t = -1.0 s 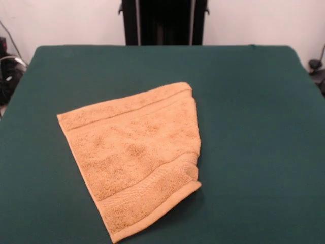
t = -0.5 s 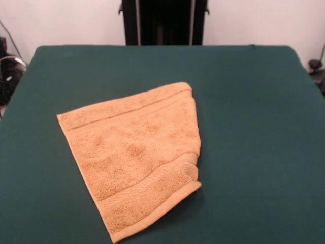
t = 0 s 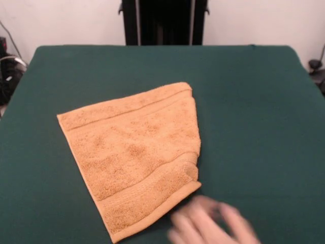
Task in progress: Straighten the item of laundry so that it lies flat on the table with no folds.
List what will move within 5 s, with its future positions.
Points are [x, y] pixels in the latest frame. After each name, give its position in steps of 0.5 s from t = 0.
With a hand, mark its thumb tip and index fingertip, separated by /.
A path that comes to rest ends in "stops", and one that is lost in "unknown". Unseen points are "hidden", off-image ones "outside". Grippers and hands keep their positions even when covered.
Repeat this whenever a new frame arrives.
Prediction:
orange towel: [135, 152] [162, 187] [187, 216] [189, 97] [216, 186] [219, 186] [229, 170] [231, 196] [181, 130] stops
human hand: [223, 206]/[195, 204] [226, 220]/[215, 206] [201, 207]/[193, 195] [238, 67]/[226, 45] [238, 174]/[219, 151] [233, 187]/[208, 148] [254, 130]/[225, 106] [245, 190]/[203, 151] [173, 149]/[135, 135] [155, 169]/[138, 153] outside

